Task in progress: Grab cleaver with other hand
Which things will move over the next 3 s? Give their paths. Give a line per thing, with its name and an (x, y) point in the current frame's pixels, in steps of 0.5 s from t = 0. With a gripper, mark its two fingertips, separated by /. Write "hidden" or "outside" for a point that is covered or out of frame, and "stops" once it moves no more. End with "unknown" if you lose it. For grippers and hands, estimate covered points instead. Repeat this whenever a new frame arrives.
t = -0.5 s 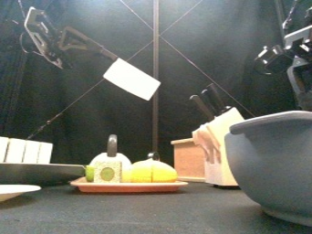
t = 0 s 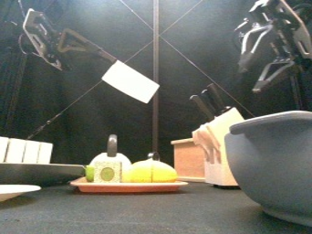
white cleaver with dark handle: (125, 77) (124, 78) (124, 79) (123, 75) (118, 70) (117, 72) (116, 78)
robot's left gripper: (97, 51)/(93, 44) (97, 53)/(92, 45) (97, 53)/(92, 45) (96, 52)/(93, 44) (91, 51)/(87, 43) (90, 53)/(86, 44) (88, 58)/(83, 51)
robot's right gripper: (235, 65)/(254, 88) (212, 71)/(233, 88) (203, 65)/(221, 79) (170, 60)/(178, 78) (148, 64)/(155, 82) (142, 76)/(149, 89) (145, 84)/(145, 85)

